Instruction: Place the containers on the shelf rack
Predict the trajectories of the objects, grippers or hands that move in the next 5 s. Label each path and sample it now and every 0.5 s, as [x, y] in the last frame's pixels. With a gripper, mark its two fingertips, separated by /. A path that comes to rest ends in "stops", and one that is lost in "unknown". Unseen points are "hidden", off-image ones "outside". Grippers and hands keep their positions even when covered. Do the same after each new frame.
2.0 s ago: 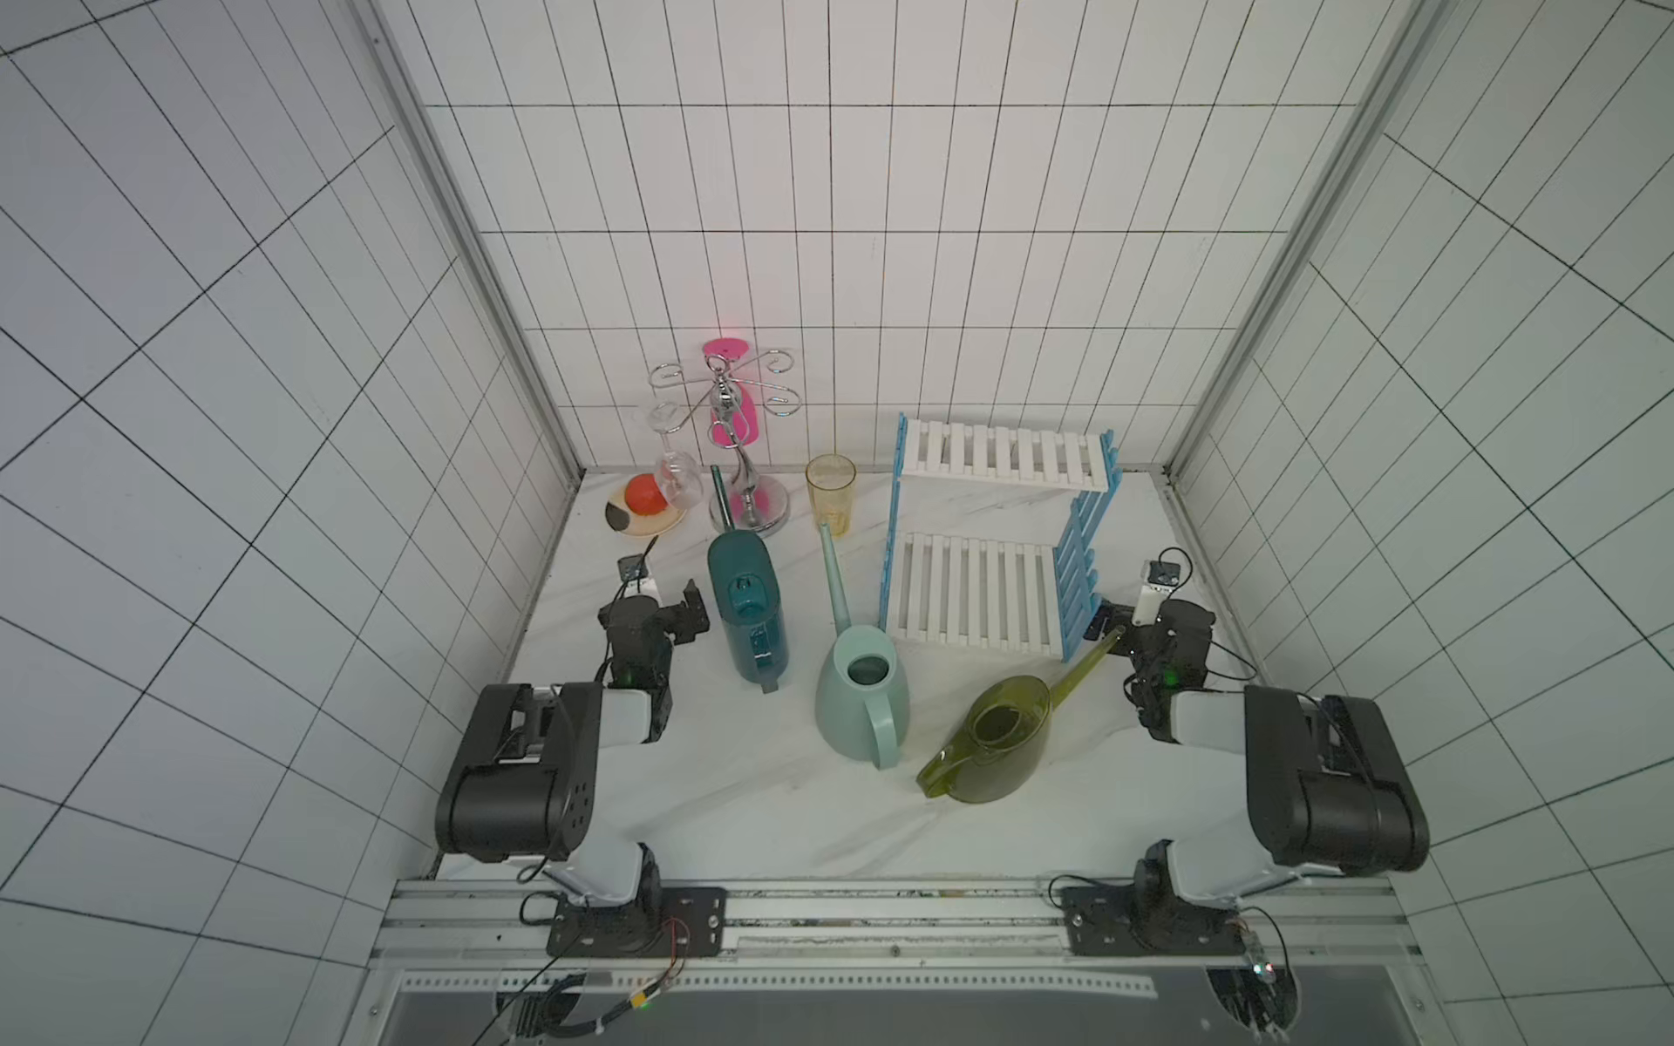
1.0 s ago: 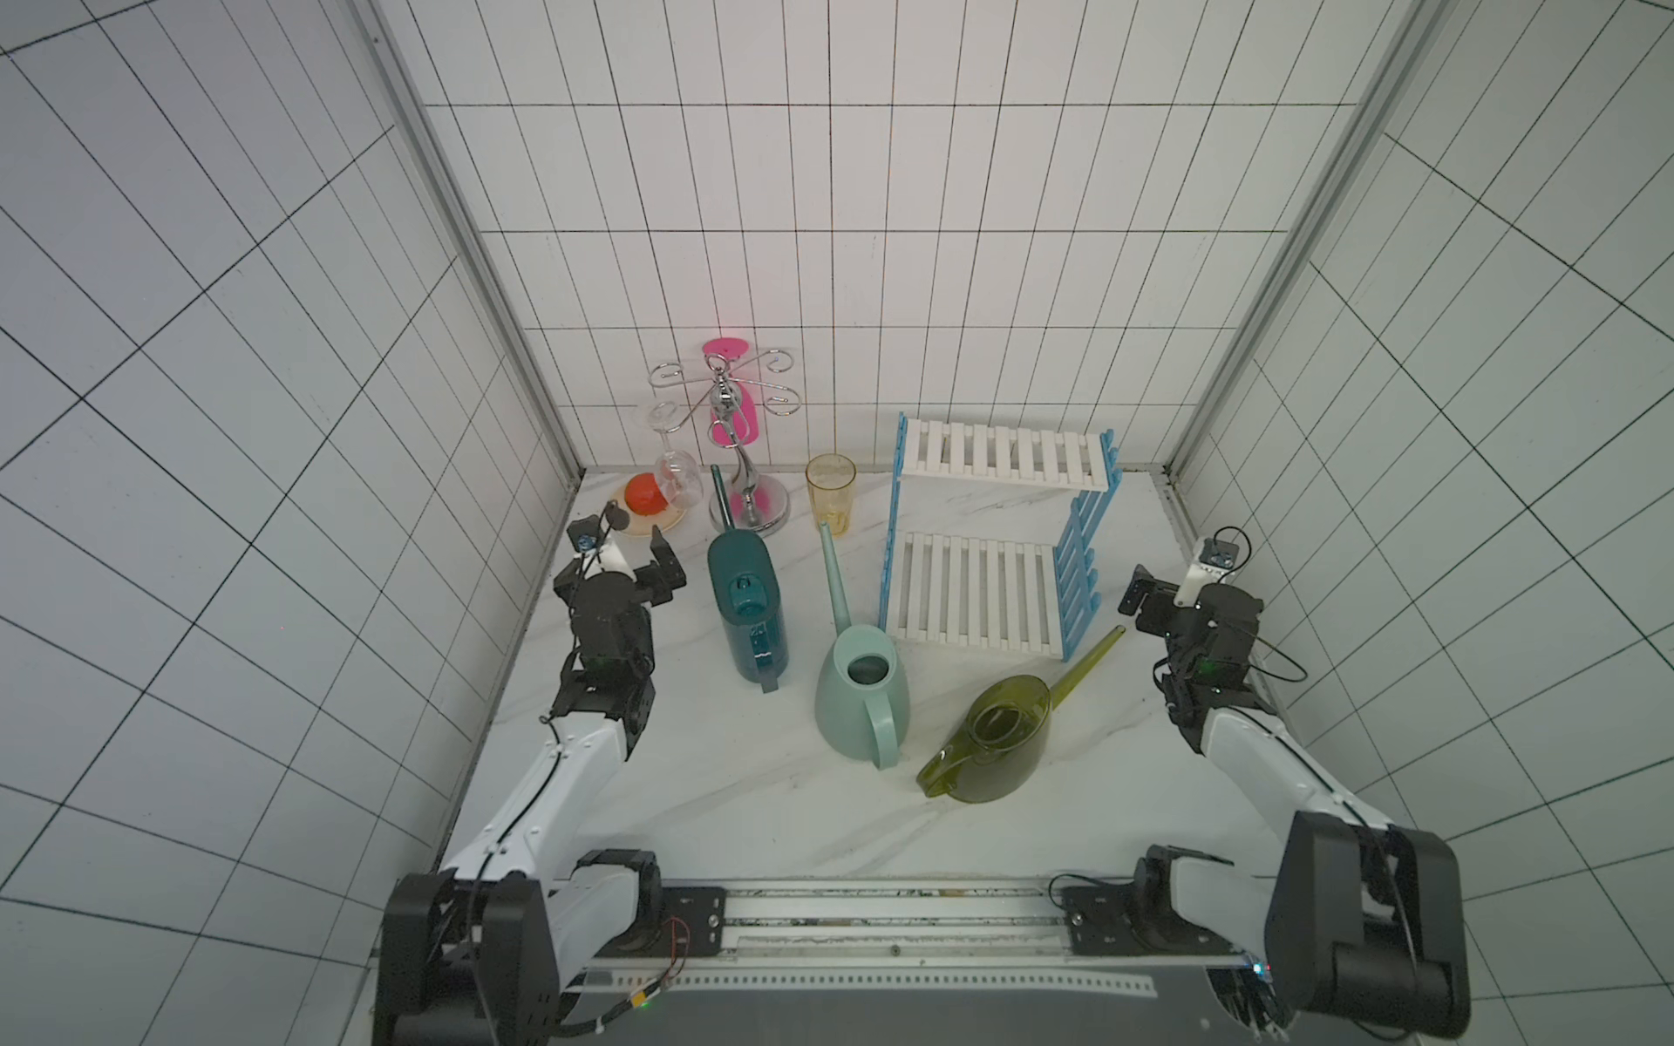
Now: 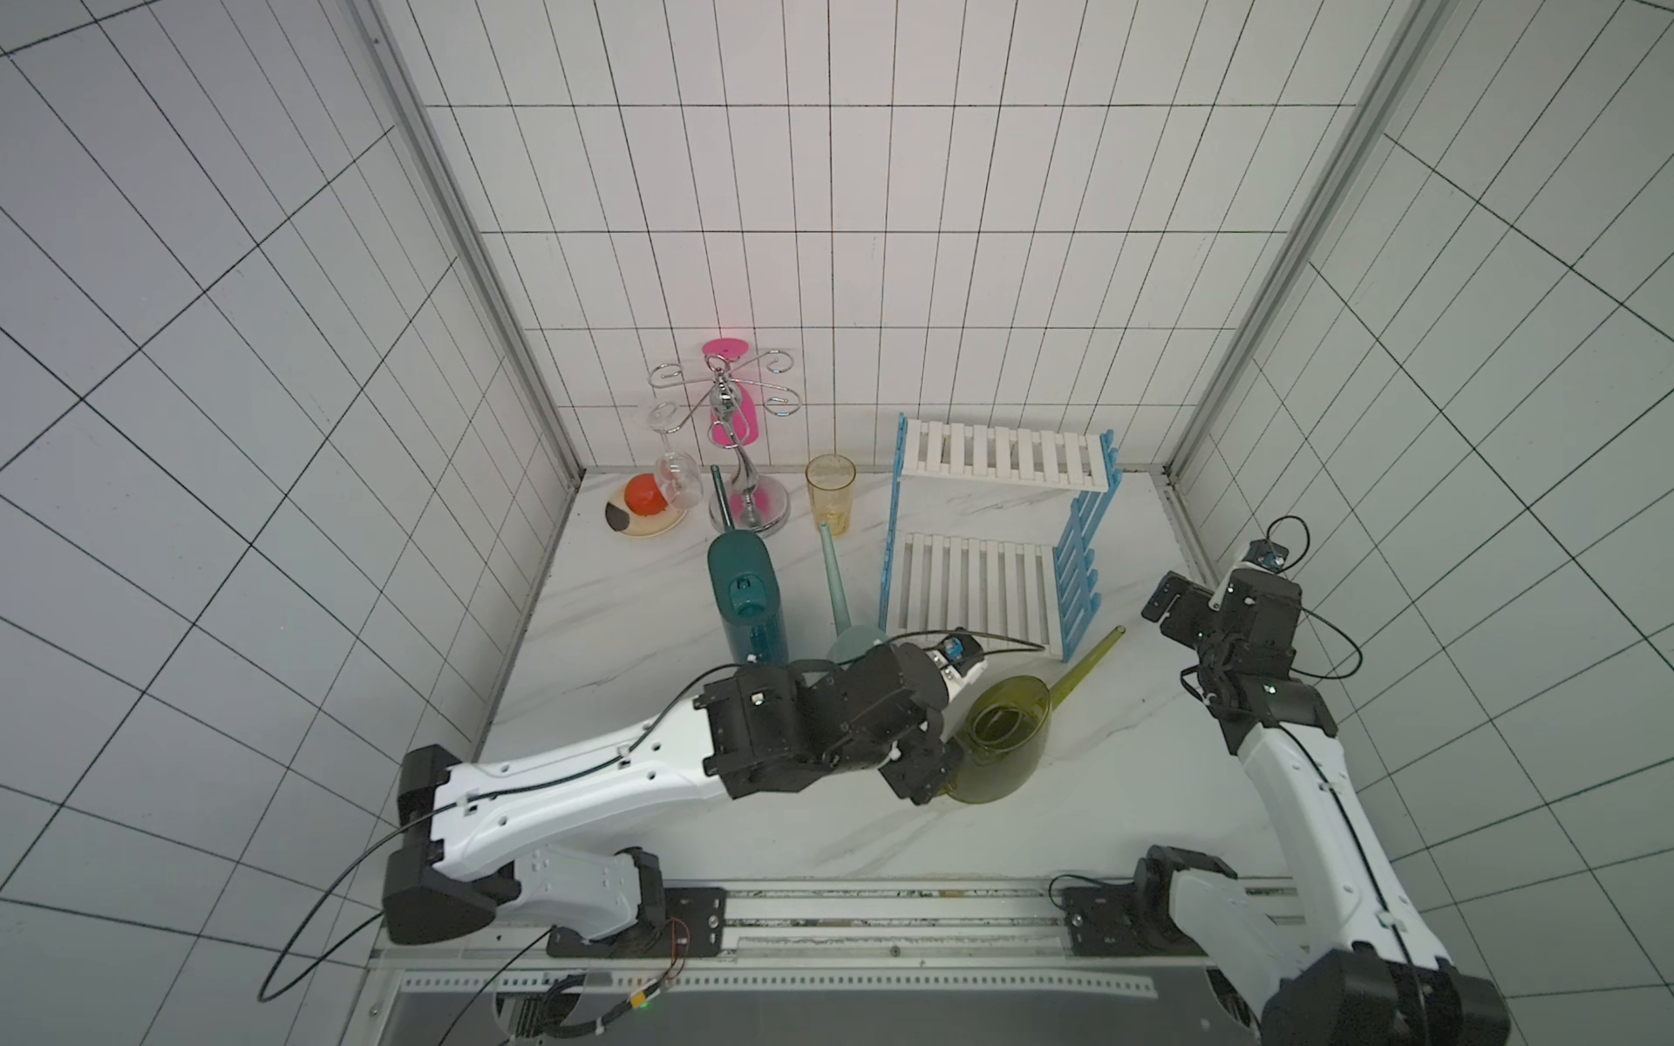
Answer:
olive green watering can: [1002, 732] [1002, 732] [1002, 732] [1002, 732] [999, 732] [994, 732] [996, 704] [995, 643] [999, 589] [1003, 572] [1011, 558]
robot's left gripper: [918, 699]/[964, 752] [941, 742]/[983, 793] [941, 754]/[979, 801] [940, 749]/[971, 785] [946, 758]/[961, 777] [945, 755]/[961, 774] [943, 735]/[960, 753] [954, 701]/[974, 712] [982, 654]/[1003, 658] [989, 641]/[1009, 645] [1000, 601]/[1019, 604]
robot's right gripper: [1165, 580]/[1236, 613] [1178, 594]/[1249, 632] [1178, 601]/[1248, 640] [1179, 601]/[1248, 641] [1186, 600]/[1256, 641] [1200, 605]/[1271, 649] [1207, 606]/[1278, 652] [1206, 606]/[1277, 652] [1180, 600]/[1252, 636] stops

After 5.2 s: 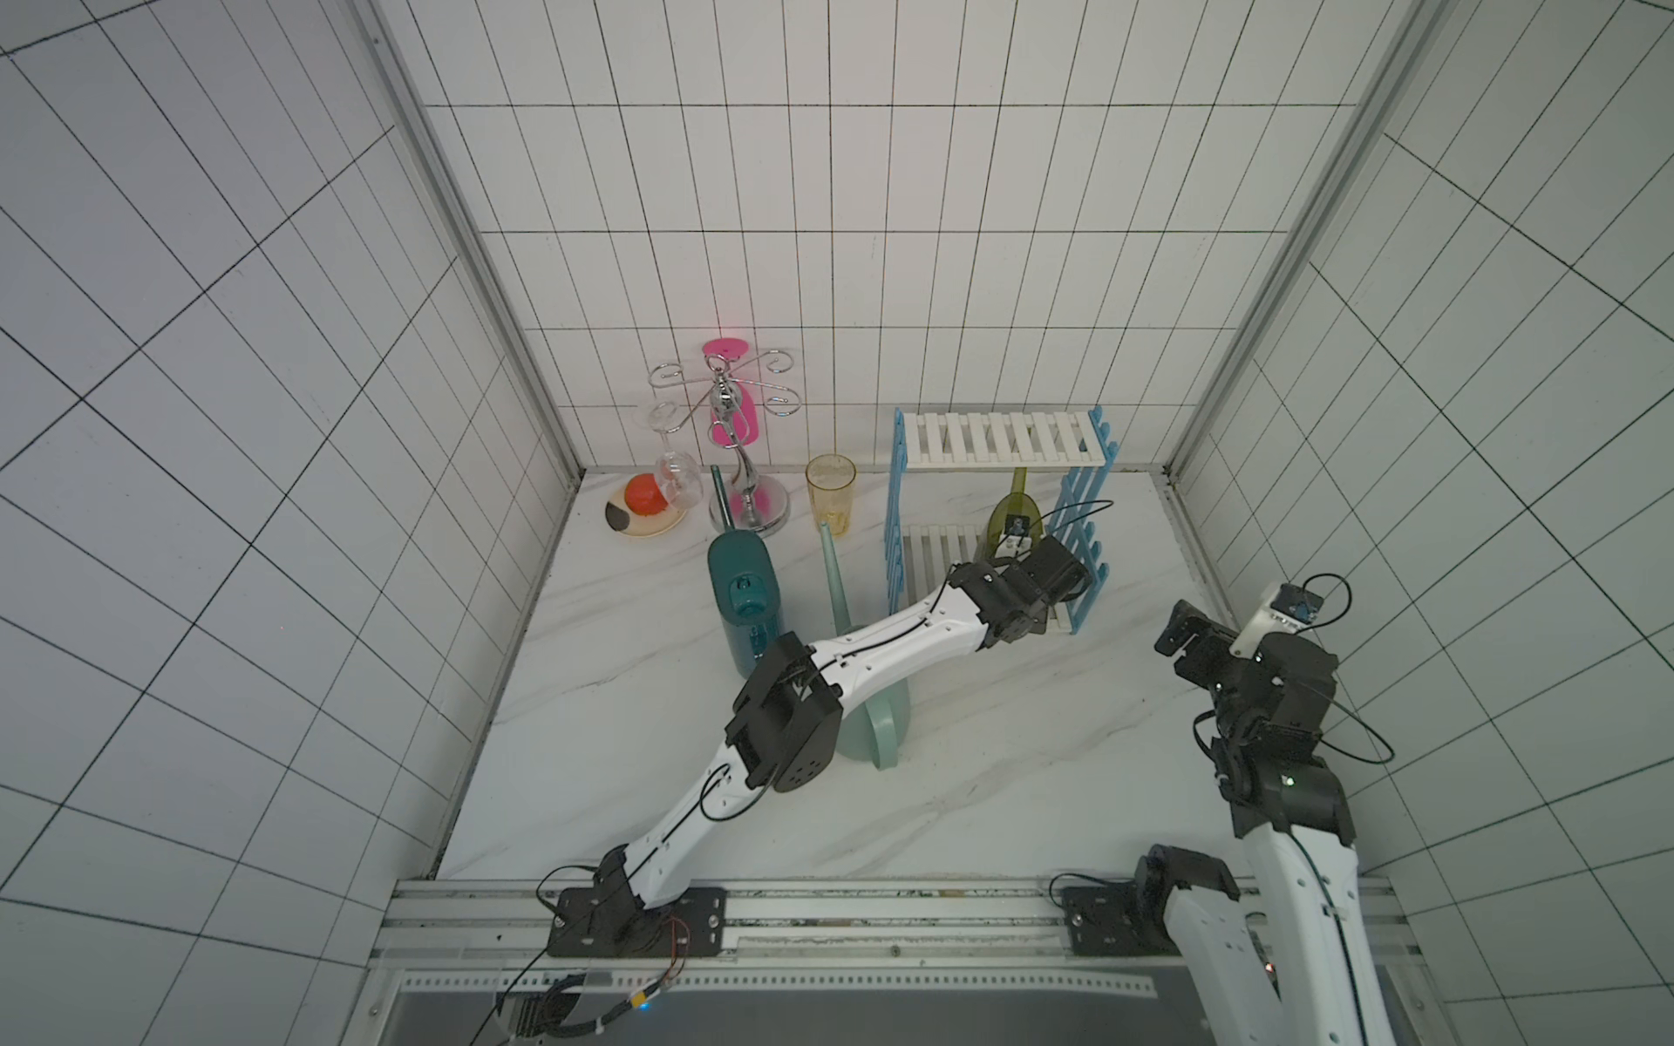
robot's left gripper: [1002, 595]/[1021, 598] [1001, 598]/[1019, 601] [1002, 590]/[1030, 593] [1014, 594]/[1043, 599] [1012, 600]/[1043, 604] [1000, 604]/[1038, 611] [824, 540]/[900, 543] [745, 526]/[821, 518] [712, 537]/[787, 525] [701, 549]/[776, 536] [695, 558]/[769, 544]
robot's right gripper: [1180, 604]/[1253, 639] [1183, 600]/[1256, 635] [1184, 600]/[1258, 635] [1186, 602]/[1261, 637] [1186, 607]/[1261, 643] [1186, 602]/[1261, 637] [1112, 589]/[1168, 604] [952, 709]/[1008, 684] [859, 738]/[929, 705] [855, 728]/[919, 707] [856, 728]/[905, 714]

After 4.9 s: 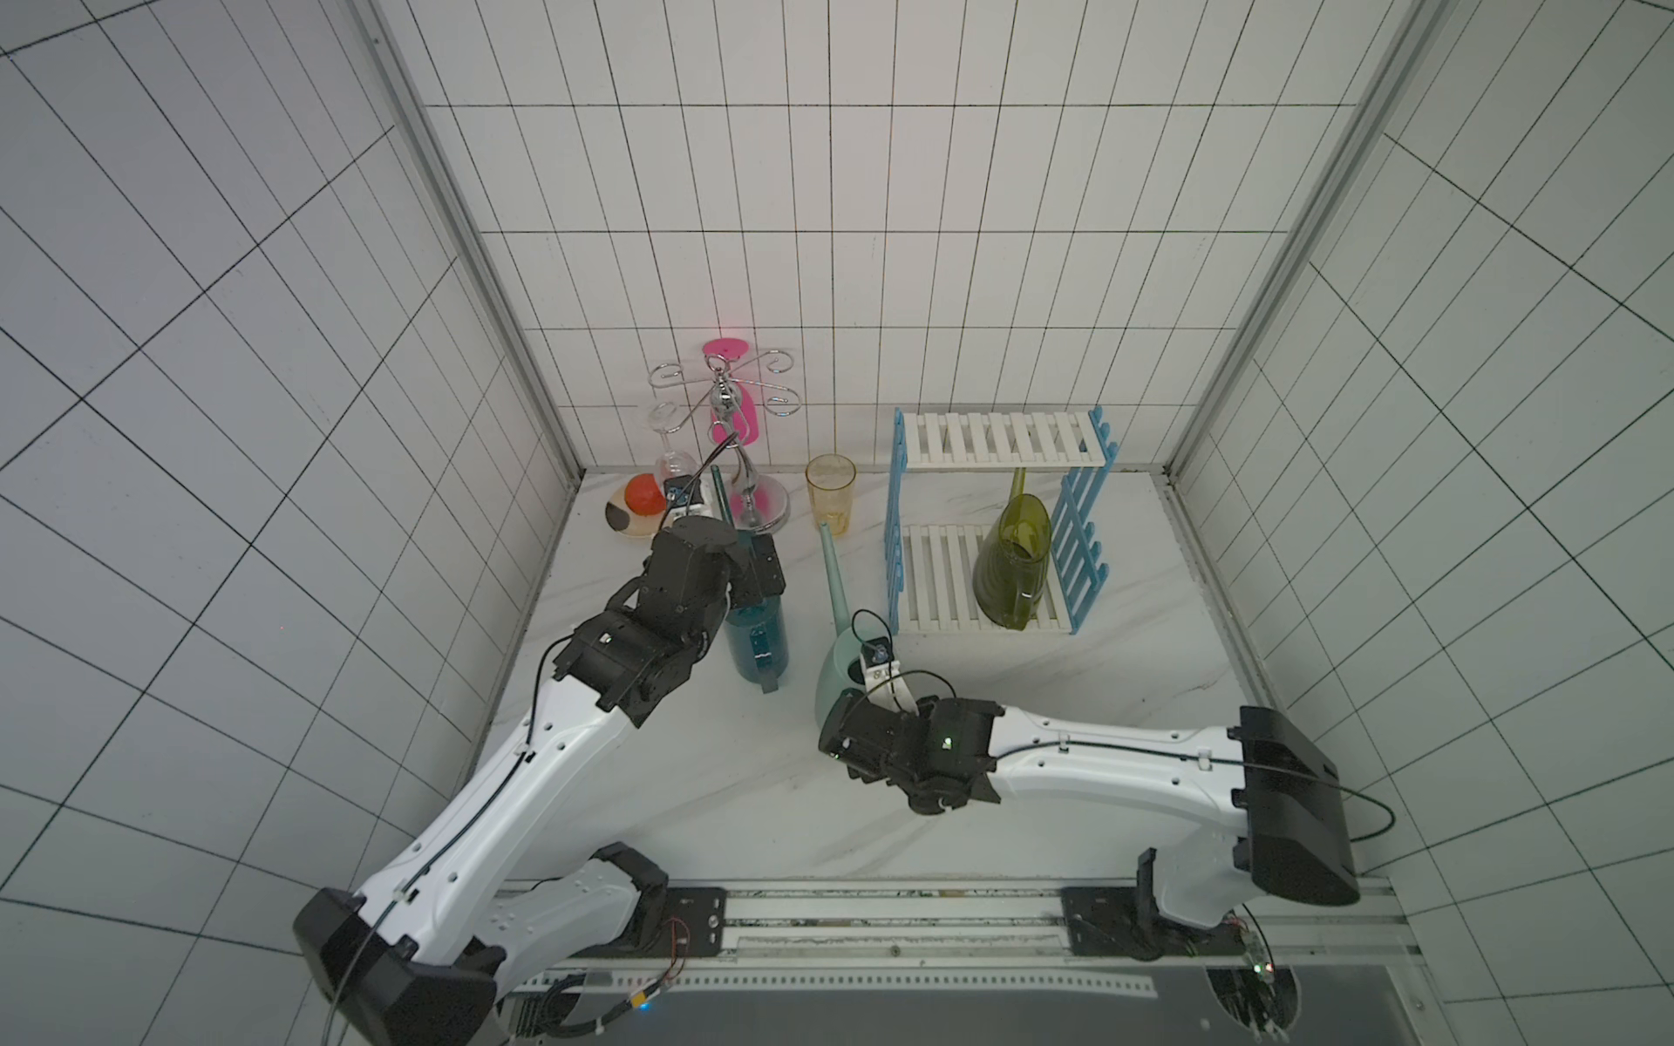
mint green watering can: [861, 683] [861, 682] [867, 685] [903, 704] [964, 730] [985, 703] [974, 637] [959, 612] [948, 589] [941, 568] [939, 554]
robot's right gripper: [854, 730]/[910, 714] [864, 725]/[890, 718] [869, 728]/[889, 722] [912, 747]/[931, 739] [993, 778]/[1011, 769] [1013, 752]/[1033, 746] [982, 677]/[1003, 675] [969, 644]/[988, 642] [958, 615]/[977, 614] [947, 596]/[965, 595] [938, 578]/[956, 576]

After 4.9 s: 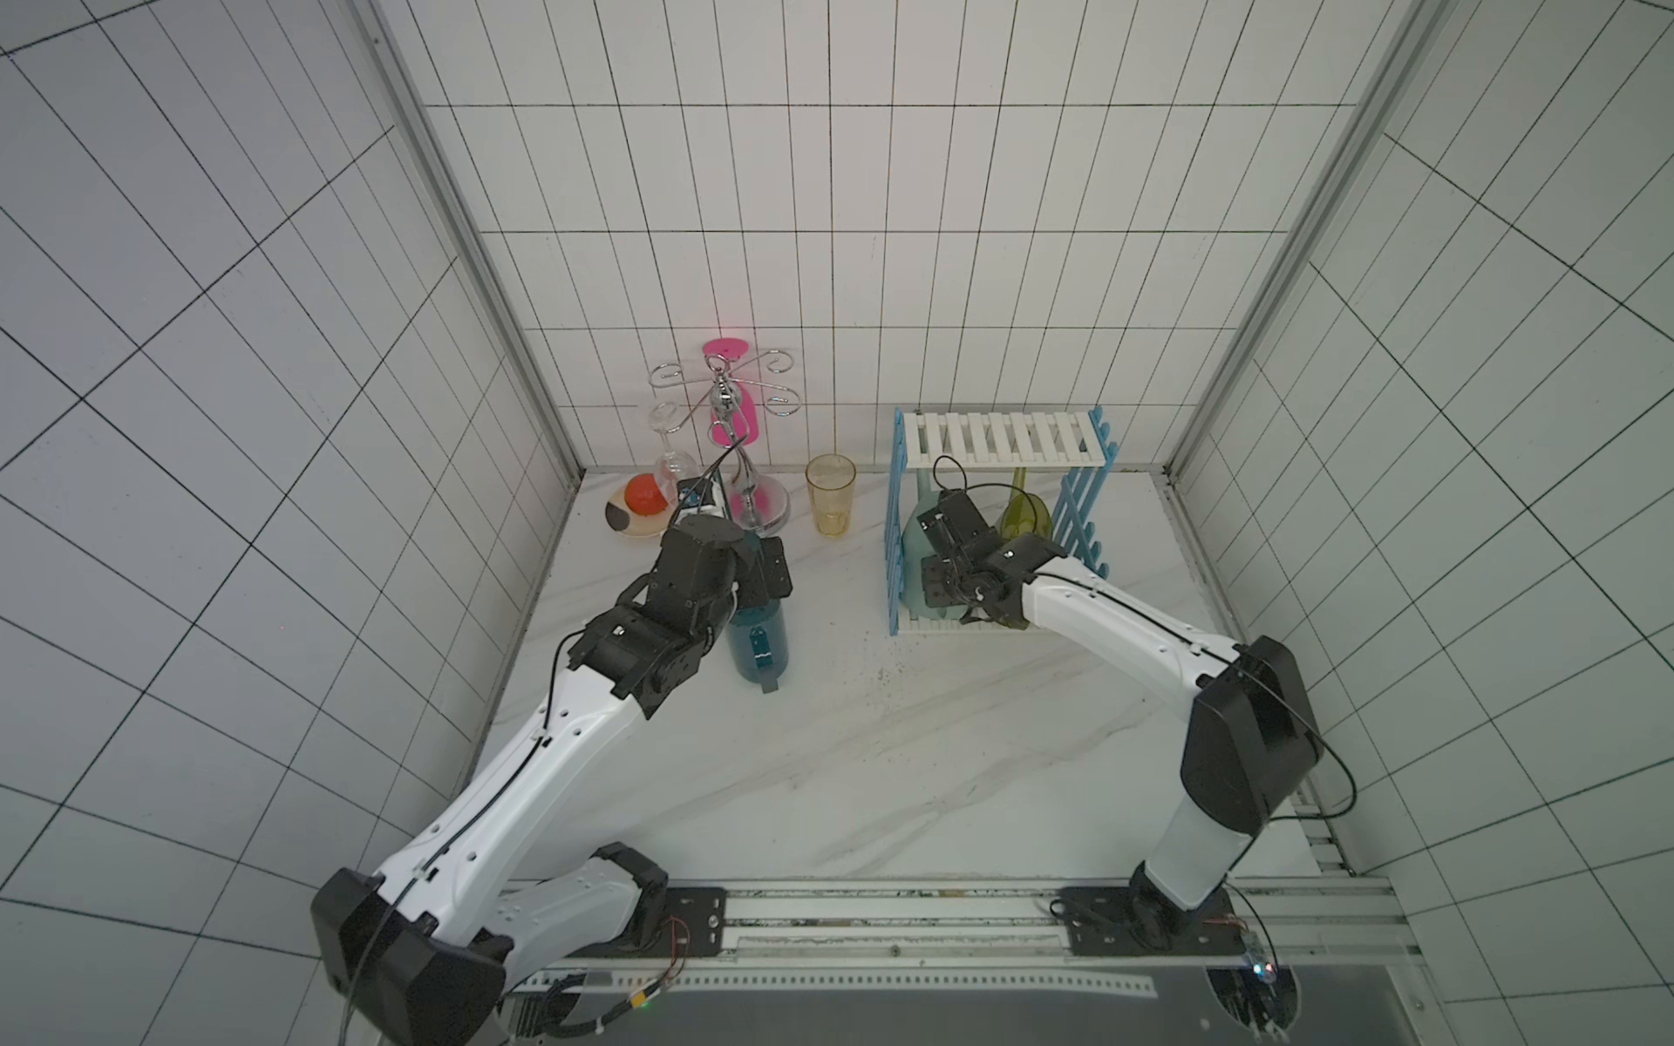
translucent teal watering can: [748, 599] [748, 599] [748, 599] [748, 599] [748, 599] [747, 600] [751, 607] [778, 629] [801, 623] [861, 518] [956, 411]
robot's left gripper: [706, 558]/[778, 545] [706, 558]/[778, 545] [707, 563]/[779, 550] [738, 643]/[810, 624] [743, 667]/[806, 646] [745, 664]/[779, 654] [754, 664]/[768, 660] [763, 699]/[779, 699] [764, 695]/[779, 700] [818, 583]/[834, 589] [923, 451]/[939, 456]
robot's right gripper: [939, 577]/[957, 575] [935, 577]/[956, 575] [924, 569]/[965, 566] [964, 587]/[1035, 583] [981, 605]/[1053, 602] [960, 639]/[1027, 623] [966, 640]/[1031, 619] [994, 638]/[1062, 619] [1004, 638]/[1073, 621] [1018, 638]/[1089, 624] [1021, 635]/[1091, 621]

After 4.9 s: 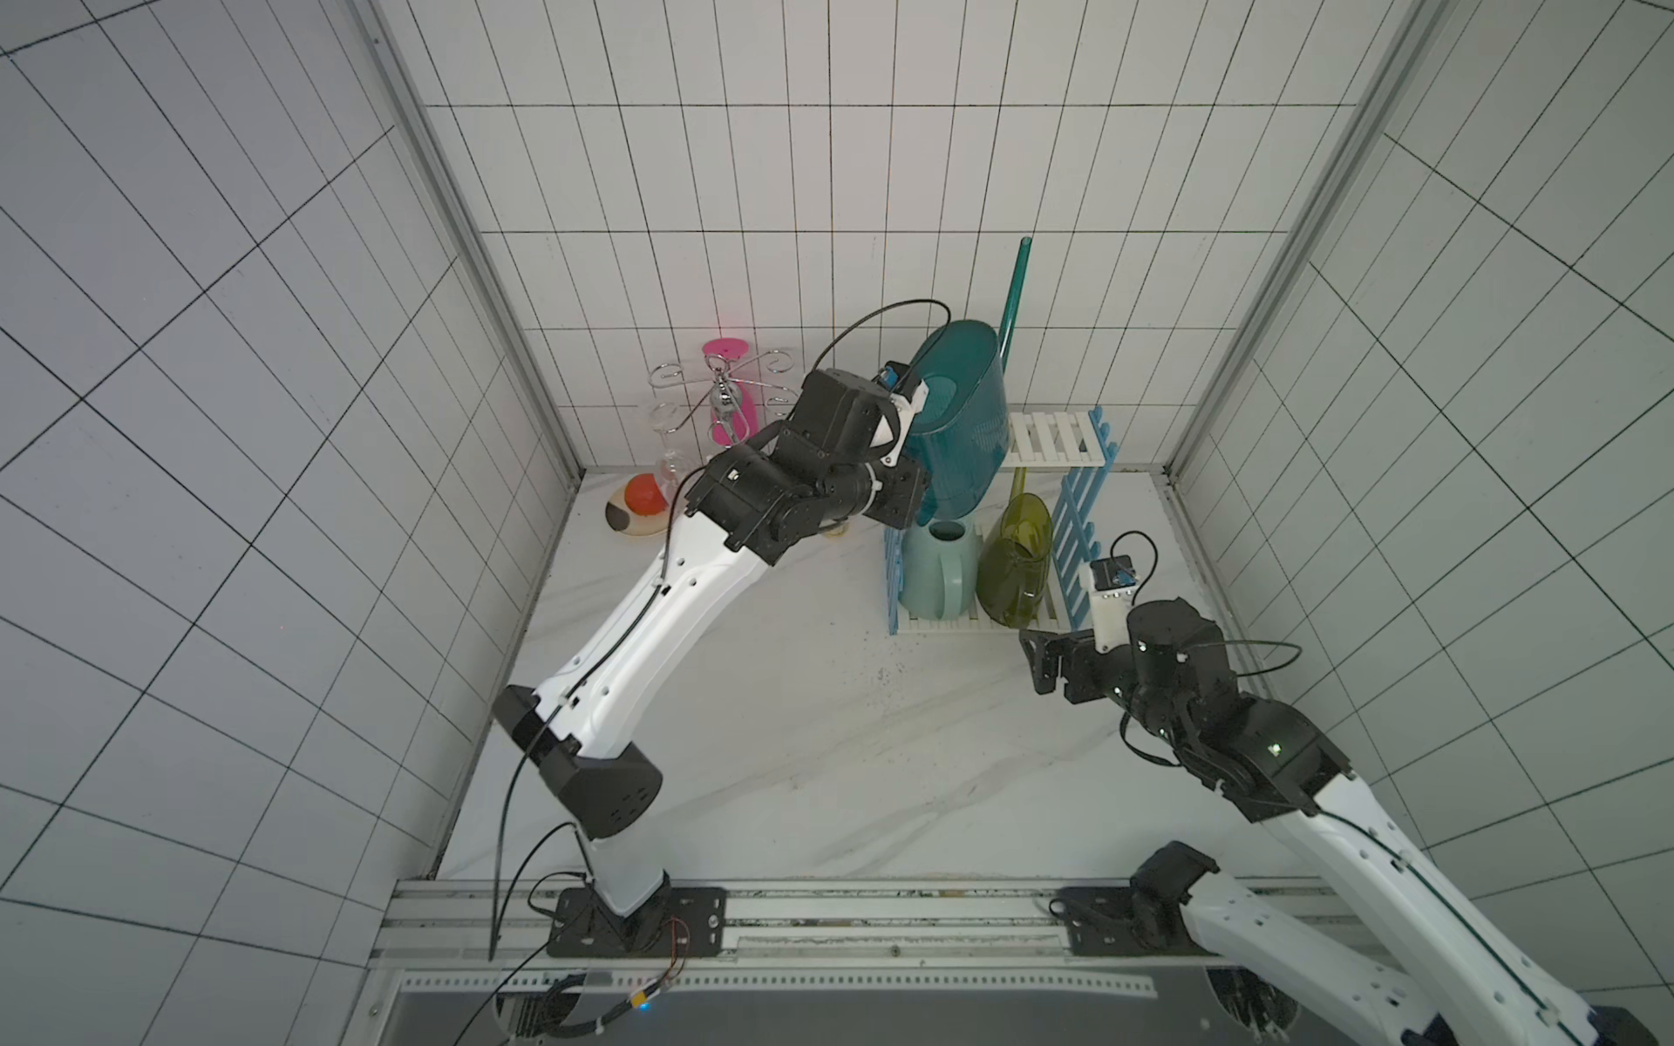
translucent teal watering can: [955, 416] [960, 392] [964, 377] [967, 370] [968, 369] [986, 376] stops
robot's left gripper: [911, 474]/[927, 479] [920, 434]/[935, 439] [933, 434]/[948, 439] [932, 429]/[947, 434] [931, 428]/[947, 433] [931, 421]/[949, 428] [930, 420]/[949, 427] [927, 423]/[955, 434] [918, 434]/[958, 451] [816, 476]/[885, 502] [634, 607]/[703, 602]
robot's right gripper: [1022, 635]/[1092, 621] [1019, 636]/[1089, 622] [1021, 634]/[1091, 621] [1034, 574]/[1105, 573] [1044, 478]/[1106, 492] [1027, 452]/[1085, 465] [1026, 450]/[1084, 462] [1027, 454]/[1086, 464] [1038, 463]/[1098, 472] [1068, 509]/[1135, 519] [1129, 623]/[1199, 649]

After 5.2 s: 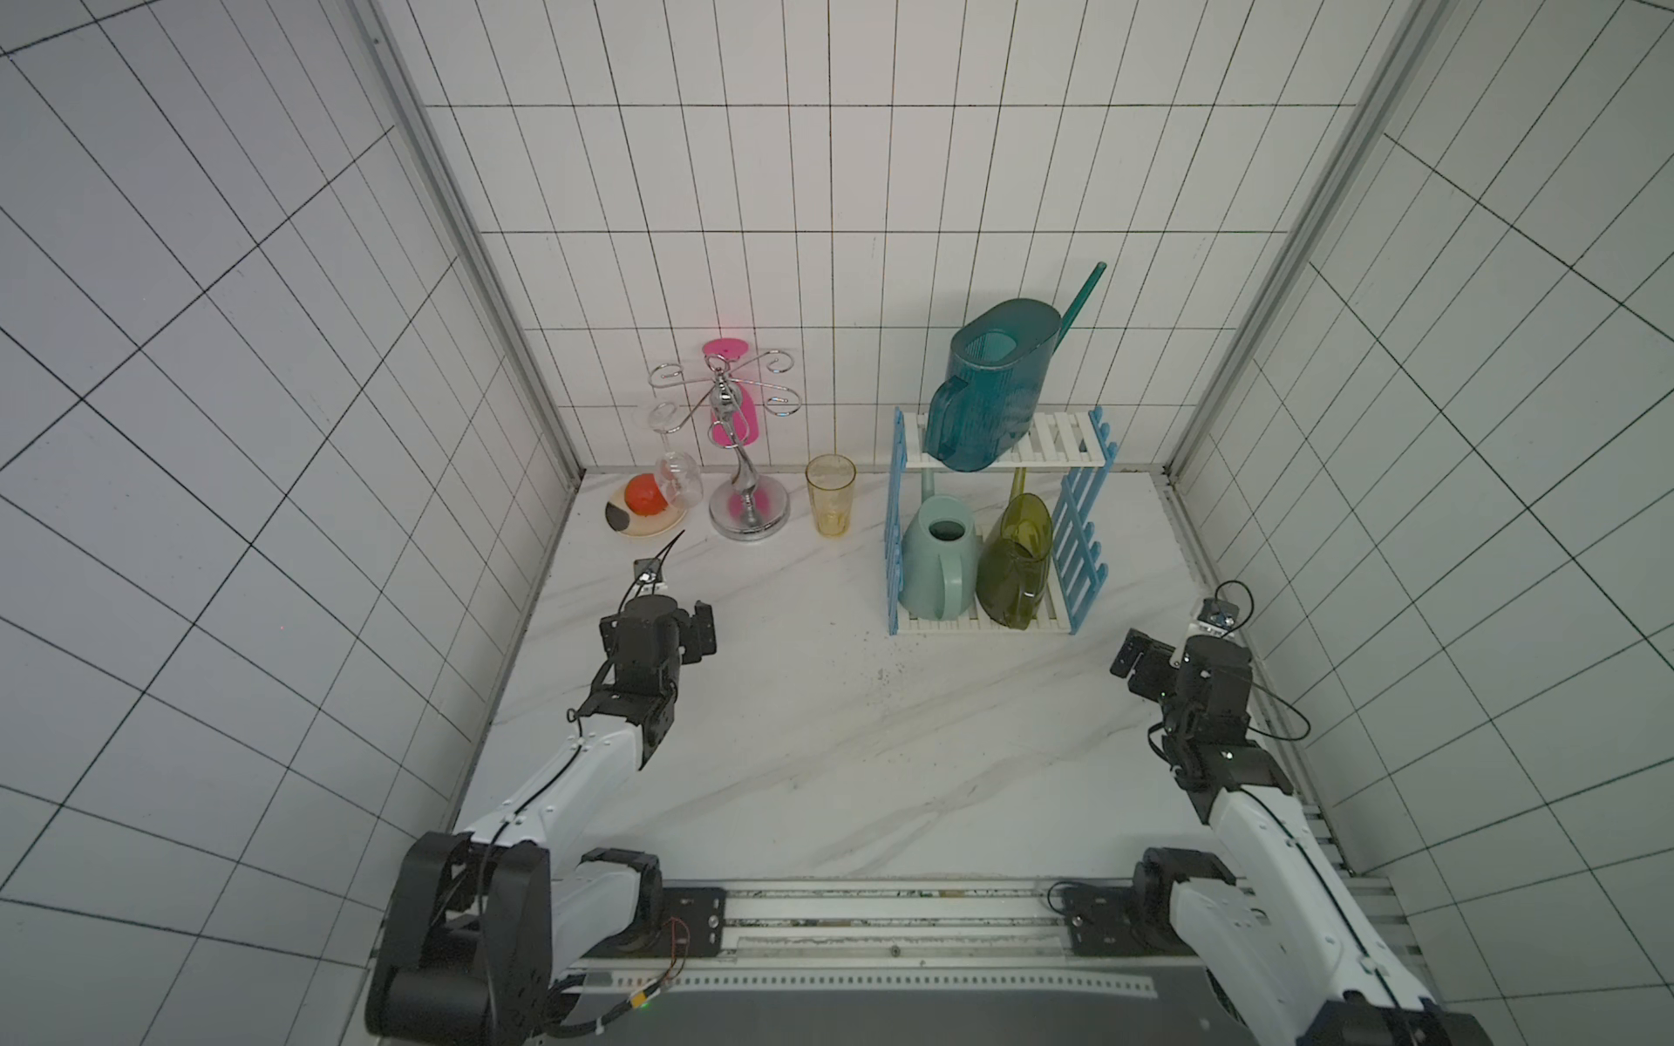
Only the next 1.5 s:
robot's right gripper: [1131, 632]/[1200, 659] [1117, 629]/[1184, 648] [1100, 608]/[1164, 621] [1099, 594]/[1162, 606]

